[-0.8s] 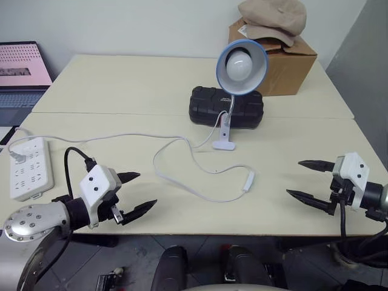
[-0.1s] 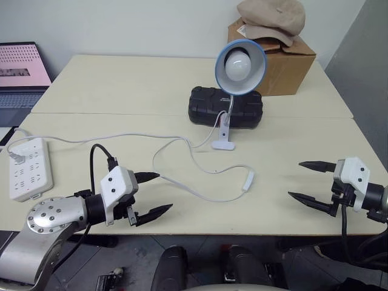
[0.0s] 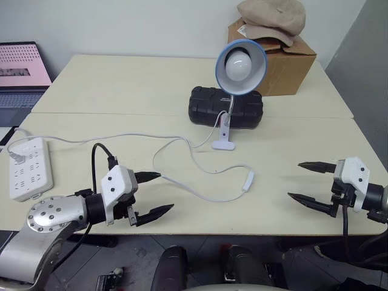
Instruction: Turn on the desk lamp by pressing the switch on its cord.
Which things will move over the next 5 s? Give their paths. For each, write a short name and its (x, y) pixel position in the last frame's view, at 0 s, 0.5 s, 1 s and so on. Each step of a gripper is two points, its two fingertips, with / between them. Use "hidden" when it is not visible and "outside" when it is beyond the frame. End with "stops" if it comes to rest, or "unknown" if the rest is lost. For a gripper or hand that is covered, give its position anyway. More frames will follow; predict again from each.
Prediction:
white inline cord switch: (249, 181) (249, 181) (250, 181) (250, 181) (250, 179) (234, 172) (211, 175) (201, 177) stops
left gripper: (162, 175)/(175, 204) (178, 170)/(190, 201) (214, 175)/(227, 200) (245, 178)/(259, 199) (247, 187)/(252, 192) (227, 178)/(229, 181) (202, 178)/(204, 184) (193, 178)/(194, 185) stops
right gripper: (297, 165)/(287, 193) (292, 171)/(284, 201) (296, 170)/(287, 199) (299, 170)/(289, 198) (299, 168)/(288, 197) (294, 165)/(283, 194) (250, 159)/(245, 191) (216, 160)/(214, 191) (204, 164)/(203, 194) (204, 170)/(203, 188) (205, 176)/(204, 185)

